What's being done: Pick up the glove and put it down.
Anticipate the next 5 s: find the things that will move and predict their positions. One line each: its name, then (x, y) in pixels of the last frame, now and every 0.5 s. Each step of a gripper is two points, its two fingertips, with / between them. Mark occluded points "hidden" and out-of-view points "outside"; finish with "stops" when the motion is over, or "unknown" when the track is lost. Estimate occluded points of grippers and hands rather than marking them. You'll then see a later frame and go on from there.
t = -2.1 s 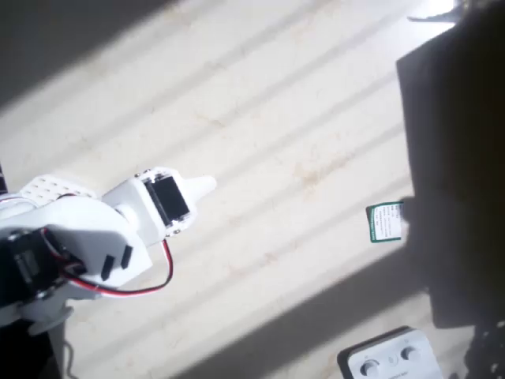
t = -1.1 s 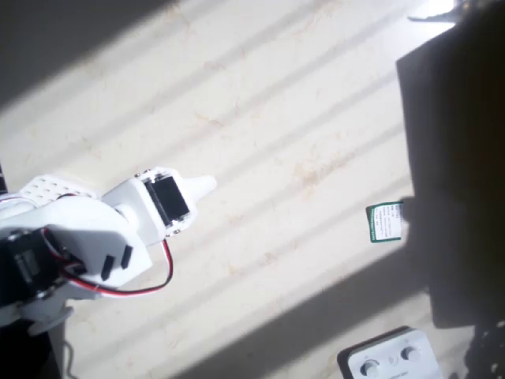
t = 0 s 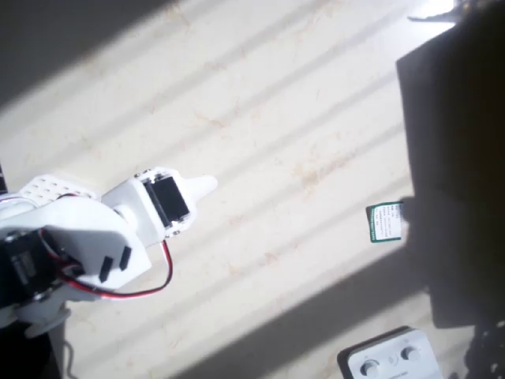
gripper: (208, 188)/(208, 188) (225, 186)/(225, 186) (315, 131)/(315, 130) outside outside outside outside outside outside outside (467, 218)/(474, 217)

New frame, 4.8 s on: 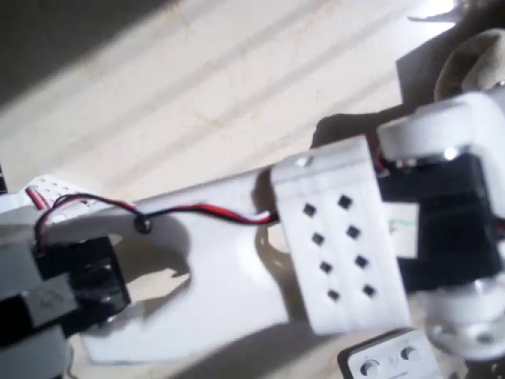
white fabric work glove: (491, 81) (447, 174) (413, 248) (417, 248) (421, 246) hidden (421, 246) stops
gripper: (480, 140)/(488, 138) (443, 270)/(450, 270) (378, 262)/(382, 262) (379, 262)/(402, 260) (444, 285)/(503, 285) (415, 132)/(474, 106) (409, 122)/(456, 102) (414, 112)/(415, 112) (414, 112)/(414, 112) (445, 107)/(446, 107) (385, 174)/(385, 173)

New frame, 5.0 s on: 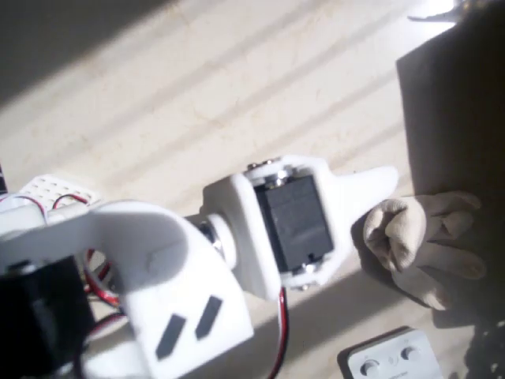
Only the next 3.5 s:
gripper: (385, 174)/(385, 173) (292, 193)/(293, 193) (280, 191)/(280, 191) (276, 190)/(276, 190) (234, 195)/(234, 195) (208, 200)/(208, 200) stops

